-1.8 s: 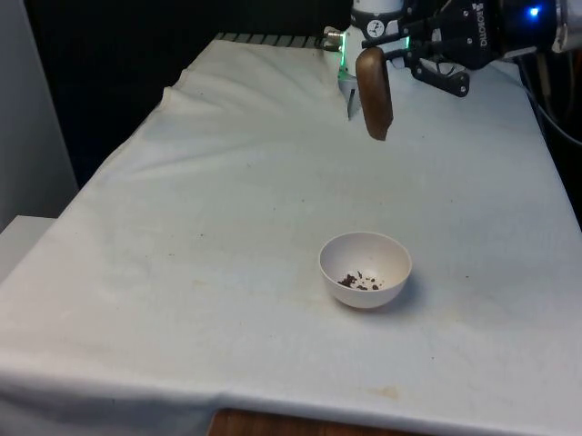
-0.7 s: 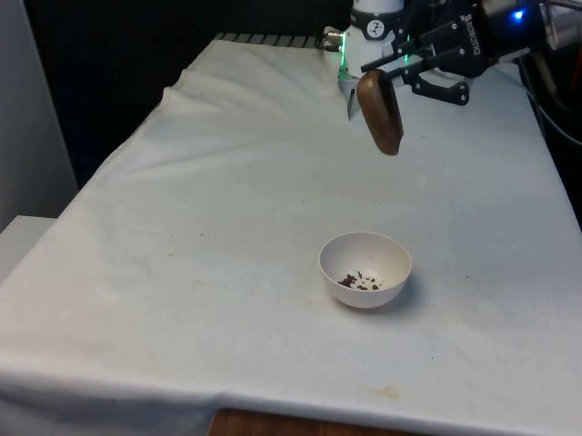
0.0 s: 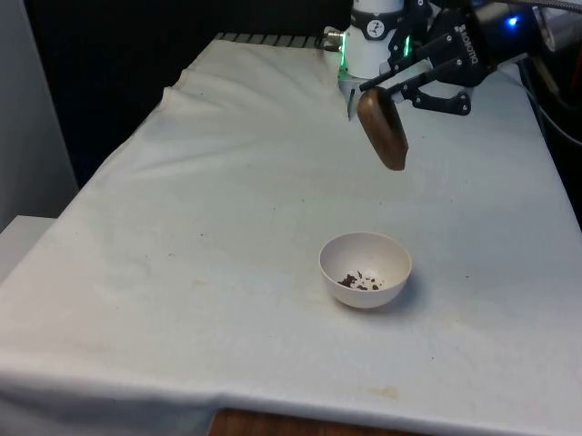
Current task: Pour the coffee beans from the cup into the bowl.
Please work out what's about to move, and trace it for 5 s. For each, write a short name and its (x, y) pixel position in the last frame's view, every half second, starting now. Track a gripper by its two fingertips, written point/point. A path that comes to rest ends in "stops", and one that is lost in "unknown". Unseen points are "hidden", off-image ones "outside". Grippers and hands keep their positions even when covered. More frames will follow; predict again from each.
brown wooden cup: (383, 128) (390, 139) (392, 146) (394, 154) (392, 159) (387, 161) (382, 162) (378, 161) (378, 163) (378, 172) (378, 173)
black two-finger gripper: (360, 88)/(368, 101) (366, 100)/(375, 112) (365, 111)/(375, 121) (364, 122)/(375, 131) (361, 129)/(373, 138) (354, 133)/(367, 141) (347, 136)/(360, 144) (342, 136)/(356, 144) (342, 138)/(355, 146) (341, 148)/(355, 155) (342, 149)/(356, 156)

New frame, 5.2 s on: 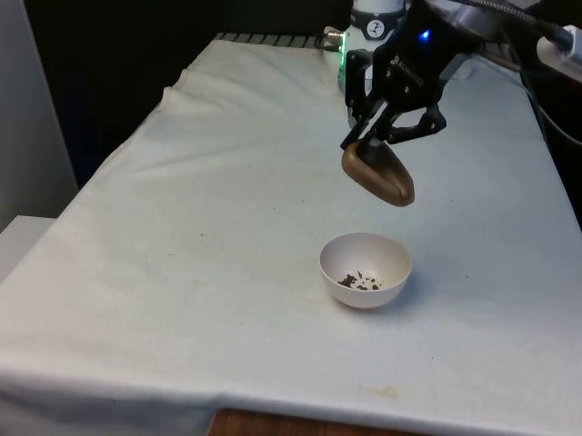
brown wooden cup: (378, 173) (377, 164) (383, 160) (384, 155) (384, 153) (390, 156) (391, 159) (388, 160) (381, 160) (374, 161) (366, 166)
black two-finger gripper: (343, 148)/(356, 155) (342, 140)/(356, 147) (348, 137)/(362, 144) (351, 132)/(365, 139) (352, 129)/(366, 136) (358, 135)/(371, 142) (360, 140)/(373, 147) (356, 144)/(370, 151) (349, 145)/(362, 152) (342, 149)/(356, 154) (334, 156)/(347, 160)

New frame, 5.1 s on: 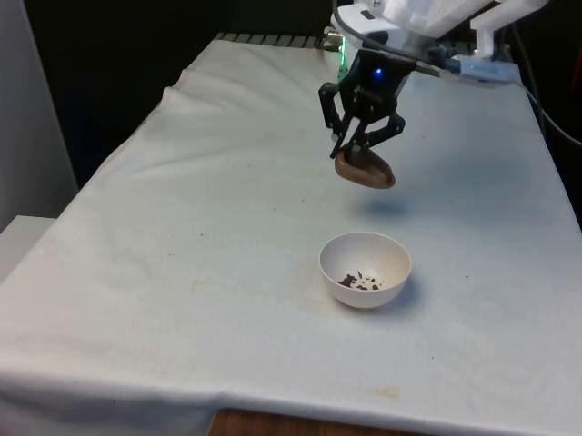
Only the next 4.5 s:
brown wooden cup: (365, 167) (353, 170) (335, 169) (319, 171) (318, 174) (319, 178) (321, 181) stops
black two-finger gripper: (332, 157)/(346, 162) (320, 162)/(333, 166) (303, 163)/(315, 166) (288, 167)/(299, 169) (287, 171)/(298, 172) (289, 176)/(299, 176) (291, 180)/(301, 179) (275, 171)/(317, 176) (269, 150)/(326, 157) (272, 130)/(330, 136)

